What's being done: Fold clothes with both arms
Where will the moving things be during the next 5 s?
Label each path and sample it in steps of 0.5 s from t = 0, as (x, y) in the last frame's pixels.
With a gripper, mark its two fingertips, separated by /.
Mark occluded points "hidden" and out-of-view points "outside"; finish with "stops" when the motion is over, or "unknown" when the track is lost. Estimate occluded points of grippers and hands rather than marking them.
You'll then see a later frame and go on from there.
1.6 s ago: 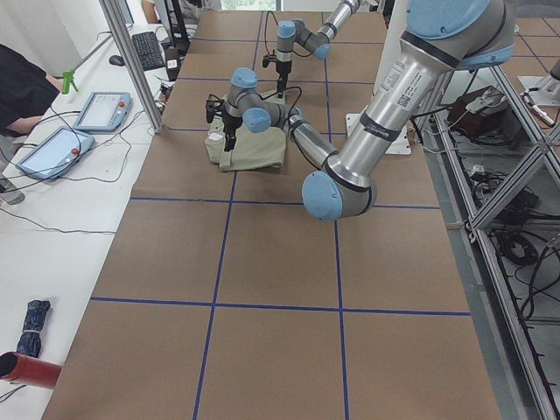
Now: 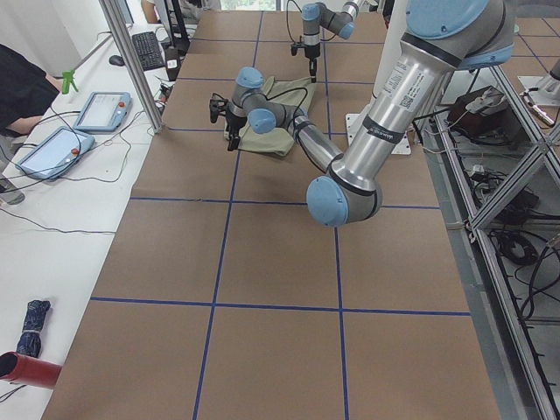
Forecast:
olive green shirt: (270, 117) (285, 113) (300, 109) (304, 108) (304, 108) (304, 108) (302, 109) (291, 115) (278, 120) (266, 125) (262, 126)
robot's left gripper: (230, 151)/(229, 133) (232, 149)/(230, 131) (250, 144)/(249, 127) (299, 141)/(294, 124) (312, 147)/(306, 132) (307, 147)/(303, 137) (299, 141)/(299, 141) (268, 144)/(268, 143) (236, 145)/(236, 144) (217, 140)/(217, 139) (211, 140)/(211, 138)
robot's right gripper: (314, 84)/(314, 83) (351, 82)/(351, 82) (350, 81)/(350, 76) (314, 68)/(318, 64) (301, 62)/(307, 59) (300, 63)/(306, 59) (300, 63)/(305, 59) (299, 63)/(304, 59) (296, 63)/(301, 60) (293, 65)/(299, 62) (292, 65)/(297, 62)

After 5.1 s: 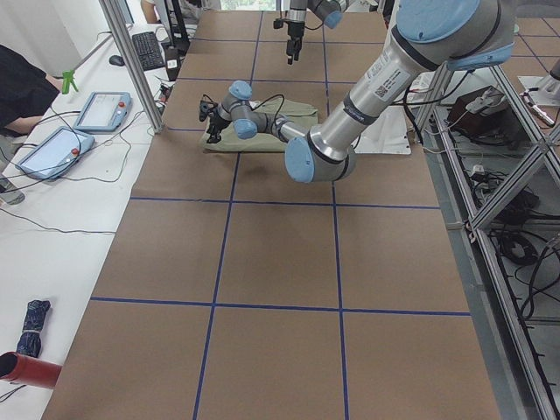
robot's left gripper: (209, 143)/(209, 135) (208, 147)/(209, 131) (228, 143)/(230, 126) (247, 142)/(250, 123) (251, 145)/(253, 126) (252, 145)/(254, 127) stops
robot's right gripper: (291, 66)/(296, 62) (285, 72)/(290, 68) (282, 86)/(285, 78) (293, 106)/(293, 95) (306, 117)/(303, 104) (307, 118)/(305, 104) (305, 115)/(302, 102) stops

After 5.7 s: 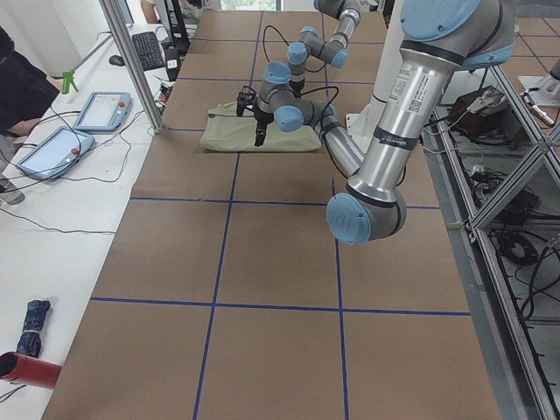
robot's left gripper: (257, 146)/(260, 127) (258, 145)/(261, 127) (259, 144)/(261, 125) (259, 143)/(261, 125) (259, 136)/(263, 117) stops
robot's right gripper: (298, 109)/(295, 96) (300, 101)/(297, 87) (295, 99)/(292, 86) (284, 108)/(280, 95) (276, 115)/(271, 101) (271, 113)/(266, 100) (268, 111)/(263, 97) (262, 103)/(258, 89) (253, 101)/(249, 88) (242, 112)/(238, 98) (241, 114)/(237, 100)

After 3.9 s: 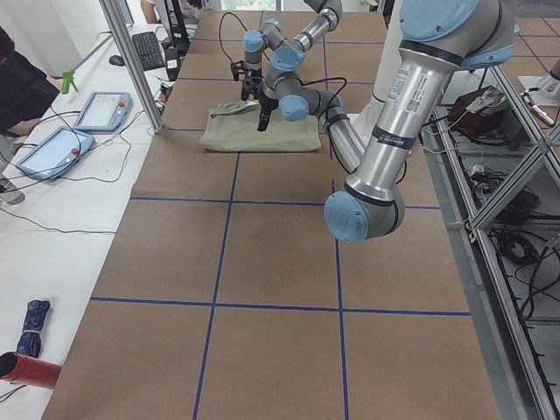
robot's right gripper: (256, 100)/(252, 86) (244, 109)/(240, 96) (241, 114)/(237, 100) (241, 114)/(237, 101) (238, 109)/(234, 95) (236, 103)/(232, 90) (233, 104)/(229, 91) (229, 113)/(225, 100) (223, 113)/(219, 99) (212, 98)/(209, 84) (221, 94)/(218, 83)

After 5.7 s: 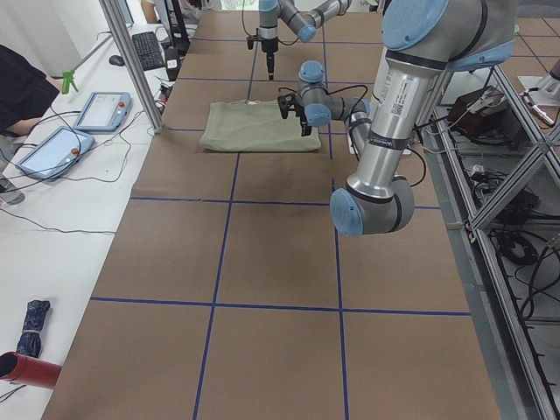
robot's left gripper: (303, 136)/(298, 118) (311, 146)/(304, 131) (311, 149)/(304, 135) (321, 150)/(314, 138) (320, 149)/(314, 138) (319, 151)/(314, 141) (318, 149)/(316, 144) (317, 144)/(317, 143) (318, 138)/(317, 137) stops
robot's right gripper: (271, 81)/(271, 74) (286, 78)/(287, 72) (287, 79)/(289, 72) (288, 80)/(290, 73) (288, 80)/(290, 73) (288, 80)/(290, 73) (288, 80)/(289, 73) (288, 80)/(290, 73) (298, 93)/(303, 85) (311, 107)/(320, 99) (312, 116)/(322, 108)

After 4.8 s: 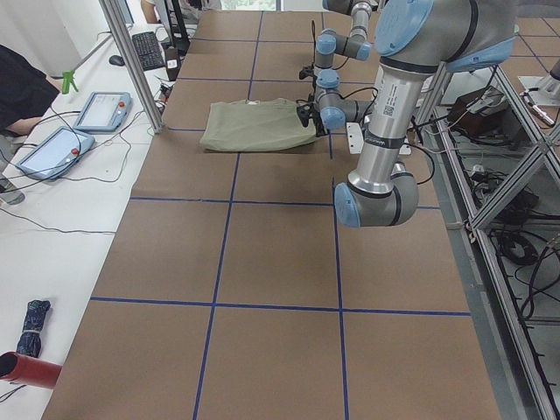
olive green shirt: (260, 125) (260, 125) (260, 125) (260, 125) (260, 125) (261, 125) (267, 126) (277, 128) (287, 130) (281, 131) (275, 132)
robot's left gripper: (318, 137)/(318, 136) (318, 136)/(318, 135) (319, 136)/(318, 135) (319, 136)/(319, 135) (319, 136)/(319, 135) (319, 136)/(319, 135) (326, 131)/(325, 130) (344, 124)/(344, 123) (344, 119)/(344, 119) (314, 117)/(314, 116) (281, 123)/(281, 122)
robot's right gripper: (313, 113)/(323, 106) (309, 116)/(319, 108) (307, 117)/(317, 109) (307, 117)/(317, 109) (311, 116)/(315, 113) (312, 116)/(313, 115) (315, 109)/(316, 109) (333, 101)/(333, 100) (327, 100)/(328, 99) (301, 99)/(301, 99) (275, 102)/(276, 101)

